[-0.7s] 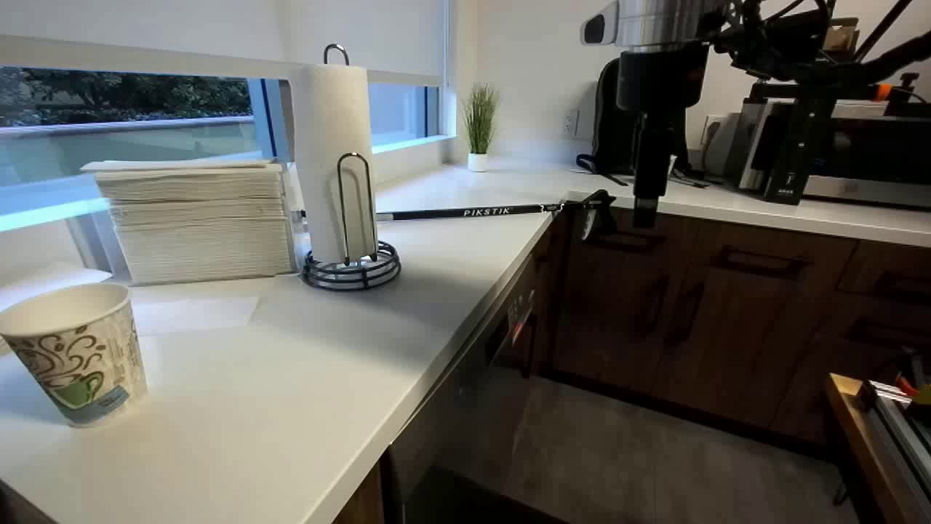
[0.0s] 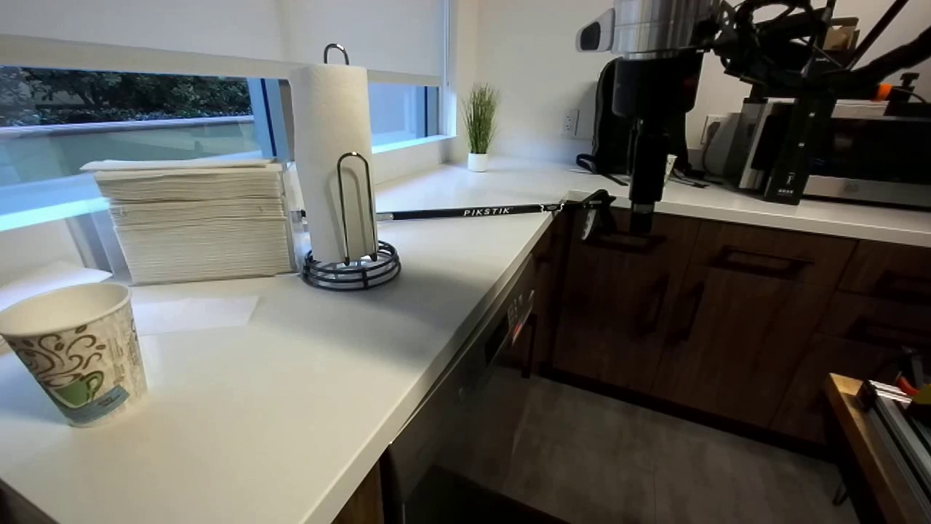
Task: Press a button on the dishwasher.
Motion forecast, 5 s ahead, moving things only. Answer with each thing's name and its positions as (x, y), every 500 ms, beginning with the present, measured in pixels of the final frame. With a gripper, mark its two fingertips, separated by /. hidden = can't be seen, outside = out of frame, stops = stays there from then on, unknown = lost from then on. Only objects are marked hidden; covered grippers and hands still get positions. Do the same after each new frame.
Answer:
gripper: (637, 199)/(638, 230) (581, 245)/(580, 266) (563, 267)/(560, 284) (569, 280)/(562, 297) (560, 279)/(552, 296) (542, 296)/(537, 304) (531, 305)/(531, 305) (523, 312)/(523, 312) stops

